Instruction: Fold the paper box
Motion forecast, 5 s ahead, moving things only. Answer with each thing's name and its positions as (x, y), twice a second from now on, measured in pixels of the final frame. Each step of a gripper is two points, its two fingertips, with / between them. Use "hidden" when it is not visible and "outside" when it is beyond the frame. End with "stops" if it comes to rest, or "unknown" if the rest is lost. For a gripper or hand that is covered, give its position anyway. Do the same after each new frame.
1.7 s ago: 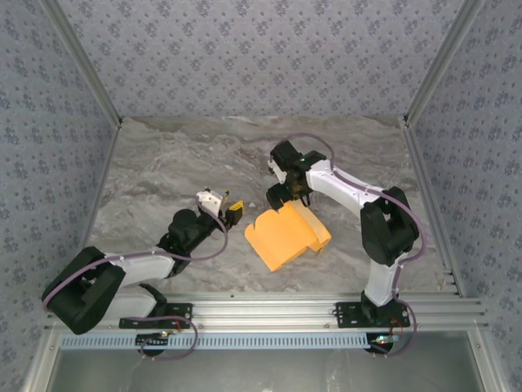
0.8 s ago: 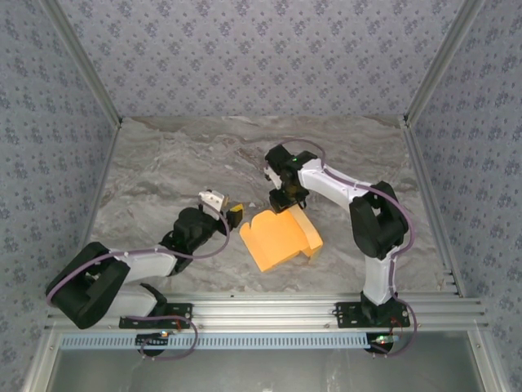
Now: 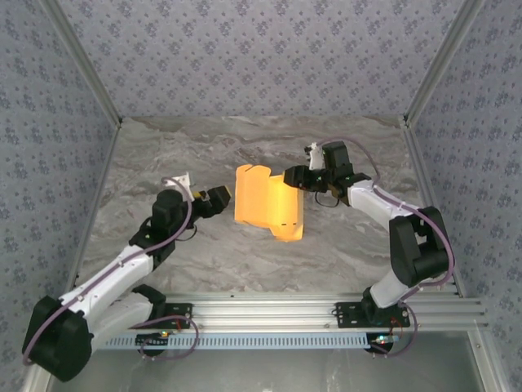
orange paper box: (270, 202) (267, 206) (266, 209) (264, 210) (262, 210) (262, 211) (263, 212) stops
robot's left gripper: (204, 191)/(225, 186) (227, 199)/(243, 197) (223, 198)/(242, 197) (230, 204)/(237, 204) (237, 198)/(237, 199) (239, 198)/(240, 199) (240, 198)/(241, 199) (242, 199)/(242, 199) (243, 200)/(244, 201) stops
robot's right gripper: (283, 177)/(291, 178) (278, 182)/(286, 183) (277, 183)/(285, 184) (277, 185)/(285, 186) (275, 185)/(288, 187) (273, 189)/(286, 192) (275, 191)/(284, 194) (273, 187)/(286, 191) (274, 189)/(285, 193) (275, 190)/(284, 193) (275, 196)/(284, 197)

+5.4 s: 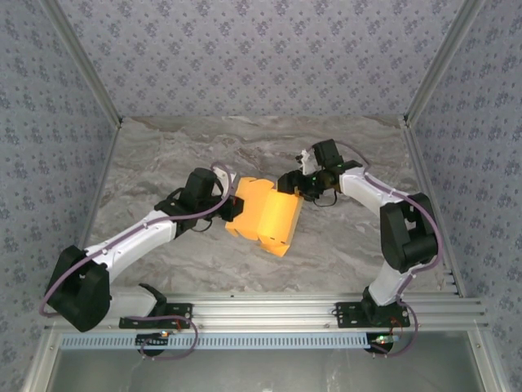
orange paper box: (264, 214) (264, 213) (263, 213) (264, 213) (262, 208) (251, 199) (243, 194) (244, 199) (245, 204) stops
robot's left gripper: (243, 202)/(243, 202) (242, 201)/(243, 201) (242, 201)/(243, 201) (243, 201)/(244, 201) (242, 195)/(242, 195) (229, 189)/(229, 189) (220, 199)/(220, 198) (224, 205)/(228, 202) (206, 214)/(223, 203) (208, 177)/(233, 174) (229, 168)/(252, 171)
robot's right gripper: (277, 190)/(289, 194) (287, 195)/(299, 202) (288, 198)/(296, 202) (288, 199)/(296, 202) (289, 196)/(302, 199) (294, 201)/(308, 200) (285, 217)/(300, 211) (275, 192)/(292, 187) (270, 194)/(288, 186) (267, 191)/(285, 184) (277, 231)/(294, 217)

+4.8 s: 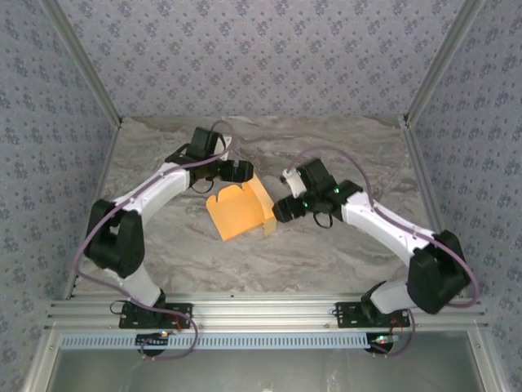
orange paper box: (243, 207) (243, 208) (245, 212) (247, 216) (248, 219) (248, 218) (249, 217) (248, 215) (246, 214) (246, 213) (252, 213)
robot's left gripper: (227, 168)/(250, 170) (232, 171)/(254, 175) (237, 173)/(257, 177) (240, 181)/(258, 181) (238, 188)/(256, 186) (238, 188)/(256, 185) (238, 189)/(256, 185) (238, 189)/(255, 184) (235, 189)/(253, 183) (235, 191)/(251, 184) (241, 203)/(258, 194)
robot's right gripper: (277, 211)/(294, 200) (271, 228)/(287, 214) (269, 217)/(283, 206) (270, 207)/(283, 199) (265, 214)/(279, 203) (281, 233)/(295, 220) (286, 230)/(294, 222) (276, 222)/(282, 216) (275, 216)/(281, 211) (271, 207)/(278, 203) (275, 197)/(282, 195)

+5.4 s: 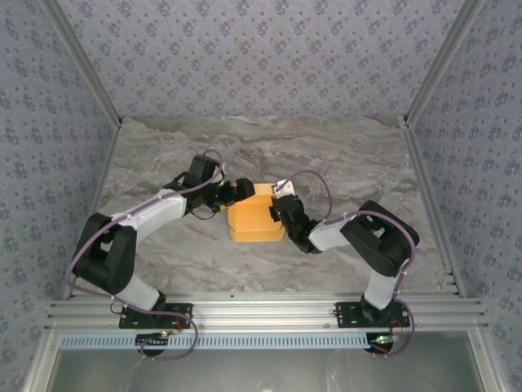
orange paper box: (256, 214) (260, 217) (265, 221) (267, 224) (267, 225) (267, 226) (269, 222) (263, 215) (262, 223) (261, 229) (260, 234)
robot's left gripper: (233, 200)/(253, 191) (202, 199)/(225, 200) (215, 206)/(237, 223) (227, 204)/(244, 220) (235, 207)/(245, 216) (238, 207)/(246, 215) (240, 206)/(248, 213) (233, 202)/(242, 208) (229, 197)/(236, 204) (236, 204)/(240, 215) (239, 209)/(242, 220)
robot's right gripper: (278, 194)/(282, 193) (266, 197)/(268, 196) (278, 200)/(280, 199) (274, 204)/(276, 203) (272, 204)/(274, 203) (272, 206)/(275, 204) (274, 197)/(276, 196) (277, 200)/(286, 195) (281, 209)/(288, 196) (283, 227)/(283, 205) (280, 227)/(278, 216)

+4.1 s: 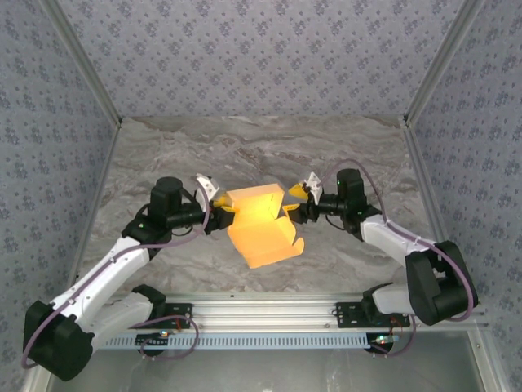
orange paper box: (263, 225) (261, 230) (260, 235) (259, 236) (263, 222) (268, 212) (268, 211) (268, 209) (270, 208) stops
robot's left gripper: (232, 200)/(238, 208) (237, 206)/(241, 217) (239, 209)/(242, 221) (236, 205)/(240, 215) (227, 189)/(235, 197) (233, 192)/(242, 199) (234, 194)/(243, 201) (233, 194)/(242, 200) (235, 195)/(244, 201) (240, 195)/(249, 201) (240, 195)/(250, 201)
robot's right gripper: (283, 207)/(289, 192) (282, 230)/(281, 208) (279, 228)/(278, 216) (275, 226)/(277, 208) (272, 198)/(284, 186) (269, 185)/(278, 180) (268, 178)/(275, 175) (266, 175)/(275, 171) (268, 175)/(275, 172) (270, 174)/(275, 171) (272, 175)/(280, 170)

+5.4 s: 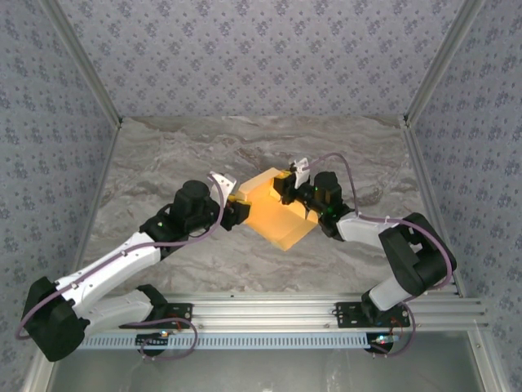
orange paper box: (275, 208) (274, 214) (267, 225) (262, 240) (262, 245) (260, 242) (259, 242) (259, 237) (258, 220) (256, 203) (254, 189)
robot's left gripper: (241, 196)/(250, 202) (240, 198)/(249, 204) (231, 196)/(239, 204) (240, 207)/(244, 220) (241, 210)/(244, 223) (239, 208)/(243, 221) (237, 206)/(240, 219) (237, 205)/(240, 218) (233, 195)/(239, 206) (223, 184)/(232, 189) (222, 181)/(232, 182)
robot's right gripper: (274, 174)/(275, 173) (275, 182)/(283, 176) (283, 206)/(285, 187) (284, 226)/(280, 205) (283, 226)/(281, 214) (281, 229)/(278, 211) (279, 231)/(276, 212) (276, 222)/(275, 211) (279, 212)/(285, 191) (303, 171)/(326, 174) (287, 193)/(296, 212)

